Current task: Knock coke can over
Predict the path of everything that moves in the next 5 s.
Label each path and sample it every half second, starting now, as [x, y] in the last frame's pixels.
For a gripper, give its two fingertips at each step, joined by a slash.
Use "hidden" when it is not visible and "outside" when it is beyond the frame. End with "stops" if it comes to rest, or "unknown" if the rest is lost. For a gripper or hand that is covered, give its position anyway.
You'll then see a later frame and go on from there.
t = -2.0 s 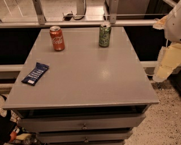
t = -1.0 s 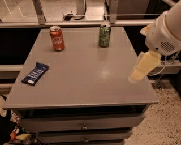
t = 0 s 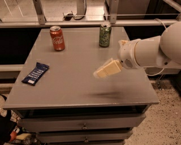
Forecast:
robot gripper: [95, 75]/[120, 42] [92, 57]/[120, 26] [88, 56]/[115, 25] [74, 54]/[101, 26] [65, 52]/[91, 27] [59, 49]/[84, 27] [54, 46]/[79, 27] [52, 46]/[77, 28] [48, 46]/[74, 29] [46, 46]/[72, 29] [46, 47]/[71, 31]

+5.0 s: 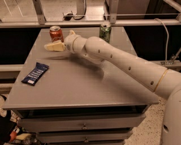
red Coca-Cola can: [57, 39] [57, 38] [57, 38] [56, 38] [58, 38] [65, 37] [70, 35] [74, 36] [76, 38] [76, 40] [73, 43]
robot gripper: [46, 47]/[71, 31] [50, 42]/[64, 33] [51, 41]/[62, 34] [51, 41]/[62, 34] [52, 41]/[63, 33] [59, 40]/[69, 32] [63, 39]/[72, 31] [68, 39]/[75, 32] [70, 41]/[77, 34] [70, 45]/[76, 37] [68, 48]/[73, 40]

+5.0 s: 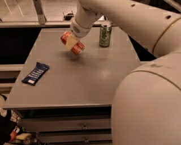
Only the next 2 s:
red Coca-Cola can: [73, 43] [71, 47] [69, 48] stops
robot gripper: [68, 48]/[73, 40] [66, 52]/[71, 44] [64, 54]/[70, 45] stops

